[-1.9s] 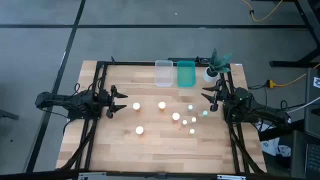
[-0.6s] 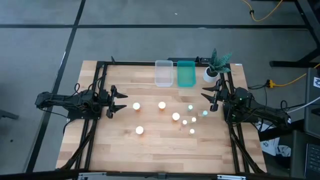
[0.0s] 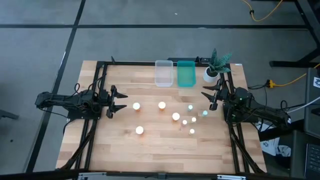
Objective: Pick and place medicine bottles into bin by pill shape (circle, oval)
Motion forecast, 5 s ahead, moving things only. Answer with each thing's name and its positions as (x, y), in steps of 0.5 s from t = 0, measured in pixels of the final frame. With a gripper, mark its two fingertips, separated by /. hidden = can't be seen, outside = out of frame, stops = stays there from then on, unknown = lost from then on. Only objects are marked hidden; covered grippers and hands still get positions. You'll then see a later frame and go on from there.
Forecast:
robot's right gripper: (202, 92)/(203, 87) (202, 92)/(203, 87) (203, 89)/(204, 84) (204, 89)/(206, 85) (214, 108)/(216, 104) (213, 113)/(215, 110) (209, 119)/(210, 114) (207, 118)/(209, 114) (207, 118)/(210, 114) (207, 116)/(209, 112) (205, 117)/(210, 110)

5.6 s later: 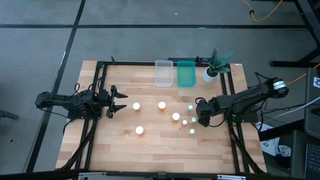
robot's right gripper: (204, 117)/(207, 111) (201, 108)/(202, 105) (190, 72)/(192, 69) (188, 69)/(190, 66) (183, 71)/(185, 68) (183, 71)/(186, 67) (192, 81)/(195, 76) (200, 98)/(202, 94) (204, 106)/(206, 102) (203, 106)/(204, 101) (201, 107)/(204, 99)

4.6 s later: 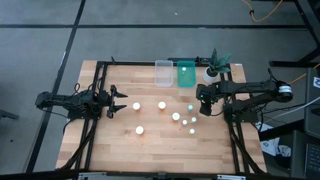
small white-capped bottle: (190, 108) (190, 108) (190, 108) (190, 108) (190, 108) (190, 108) (190, 108) (190, 107) (189, 107) (189, 106) (185, 88)
robot's right gripper: (202, 106)/(204, 101) (201, 107)/(204, 99) (201, 107)/(204, 100) (202, 109)/(205, 101) (202, 108)/(205, 101) (201, 110)/(203, 102) (197, 111)/(198, 103) (191, 111)/(192, 103) (190, 110)/(190, 104) (189, 108)/(189, 104) (184, 88)/(185, 85)

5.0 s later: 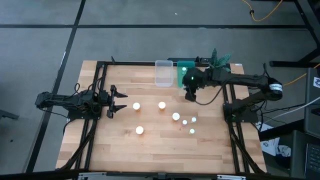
small white-capped bottle: (185, 88) (187, 71) (188, 71) (188, 73) (188, 75) (188, 75) (188, 75) hidden (188, 75) stops
robot's right gripper: (184, 88)/(185, 85) (187, 72)/(189, 69) (190, 72)/(192, 70) (188, 73)/(190, 71) (188, 74)/(190, 71) (188, 74)/(190, 71) (188, 74)/(190, 71) (187, 75)/(190, 70) (189, 75)/(193, 70) (196, 93)/(199, 88) (207, 106)/(211, 101)

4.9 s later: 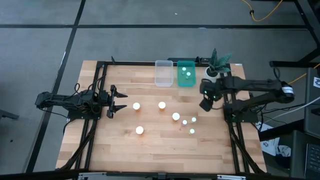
robot's right gripper: (205, 103)/(209, 98) (205, 119)/(208, 113) (201, 123)/(202, 116) (200, 121)/(200, 114) (196, 123)/(195, 116) (194, 123)/(193, 117) (194, 110)/(194, 106) (188, 73)/(189, 70) (183, 75)/(185, 73) (181, 75)/(183, 73) (180, 77)/(184, 71)

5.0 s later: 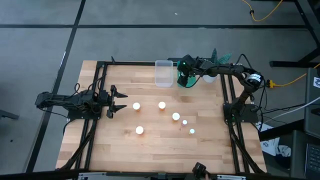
small white-capped bottle: (191, 132) (191, 132) (191, 132) (191, 132) (191, 132) (191, 132) hidden hidden hidden (191, 66) (189, 66)
robot's right gripper: (180, 77)/(184, 71) (181, 79)/(185, 72) (191, 97)/(194, 89) (205, 124)/(206, 116) (196, 134)/(194, 126) (192, 136)/(190, 128) (193, 134)/(192, 130) (193, 100)/(194, 96) (190, 67)/(192, 64) (190, 67)/(192, 64) (188, 69)/(190, 67)

